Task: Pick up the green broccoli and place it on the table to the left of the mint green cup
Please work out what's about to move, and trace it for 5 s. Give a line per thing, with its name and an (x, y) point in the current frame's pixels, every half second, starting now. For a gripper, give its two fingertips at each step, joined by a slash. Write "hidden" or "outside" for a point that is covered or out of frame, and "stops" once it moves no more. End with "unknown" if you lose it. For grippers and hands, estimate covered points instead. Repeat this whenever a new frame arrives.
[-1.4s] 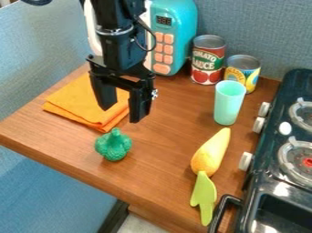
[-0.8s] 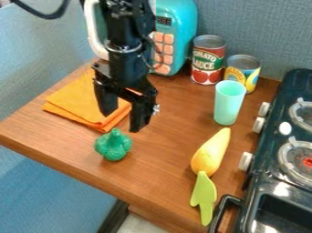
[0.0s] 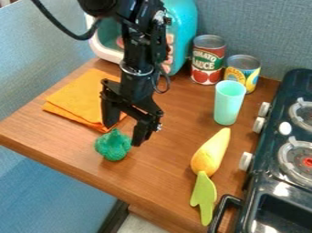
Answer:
green toy broccoli: (114, 145) (114, 145) (114, 145) (119, 144) (128, 132) (164, 110) (182, 122) (187, 126) (191, 128) (193, 129) (194, 129)
black robot gripper: (110, 126)/(136, 145) (106, 126)/(132, 146) (104, 131)/(129, 150) (112, 133)/(124, 141) (121, 120)/(132, 127) (156, 99)/(167, 104) (175, 111)/(185, 116) (179, 115)/(193, 121) (167, 107)/(186, 113) (129, 81)/(157, 88) (107, 66)/(139, 72)

